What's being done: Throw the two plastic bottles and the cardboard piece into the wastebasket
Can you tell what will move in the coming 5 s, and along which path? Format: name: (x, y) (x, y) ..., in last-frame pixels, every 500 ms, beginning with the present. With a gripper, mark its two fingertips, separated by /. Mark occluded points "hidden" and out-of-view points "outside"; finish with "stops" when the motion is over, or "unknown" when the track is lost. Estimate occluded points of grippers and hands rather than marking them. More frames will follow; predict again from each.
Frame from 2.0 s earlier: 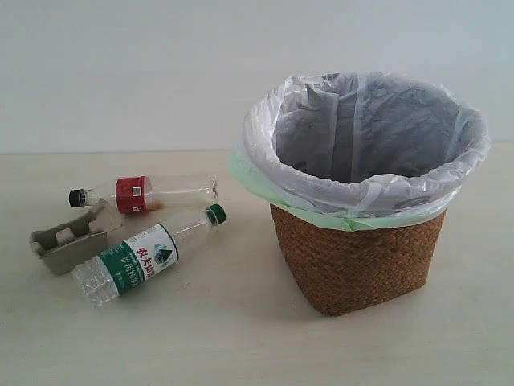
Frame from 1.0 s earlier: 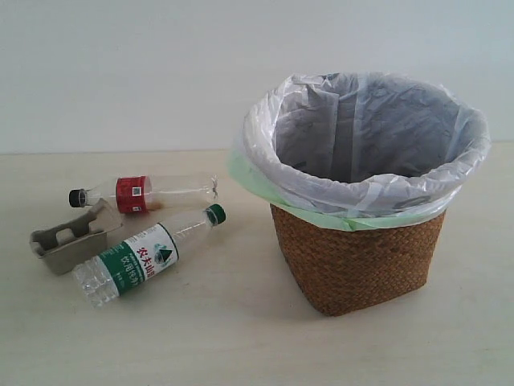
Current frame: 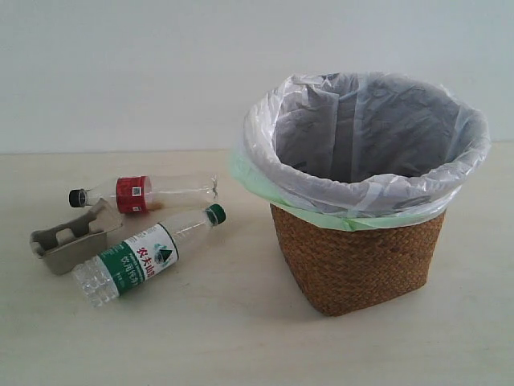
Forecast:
green-label plastic water bottle: (146, 255) (146, 255) (146, 255) (146, 255) (145, 255) (140, 257) (134, 258) (88, 186) (106, 102) (307, 97) hidden
robot's left gripper: outside (15, 57)/(65, 68) (73, 117)/(120, 143) outside/(23, 98) (151, 211)/(172, 248) (158, 221)/(177, 262) (161, 251)/(174, 280) (111, 191)/(134, 220) (35, 82)/(79, 109) outside outside

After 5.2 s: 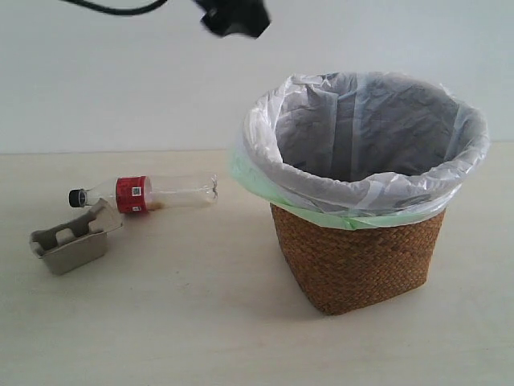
grey moulded cardboard piece: (76, 238) (76, 238) (76, 238) (76, 238) (76, 238) (72, 240) (49, 198) hidden (181, 32) hidden hidden
robot's left gripper: outside/(250, 30) (58, 93)/(113, 146) (17, 187)/(54, 243) (67, 187)/(103, 238) (61, 225)/(93, 272) (70, 246)/(82, 264) (55, 236)/(68, 250) outside (70, 104)/(90, 114) outside outside

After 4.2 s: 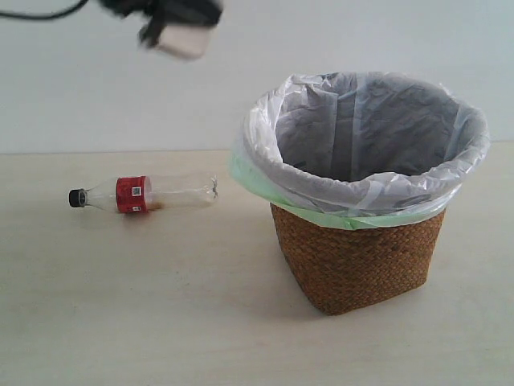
red-label clear plastic bottle: (146, 193) (146, 193) (146, 193) (146, 193) (146, 193) (147, 194) (142, 197) (116, 210) (46, 64) (133, 76) (259, 148)
robot's left gripper: outside/(231, 2) outside (142, 9)/(195, 72) (103, 119)/(141, 174) (143, 151)/(169, 205) (169, 174)/(189, 226) (181, 182)/(191, 206) (146, 183)/(160, 203) (55, 16)/(88, 35) (150, 19)/(183, 21) outside

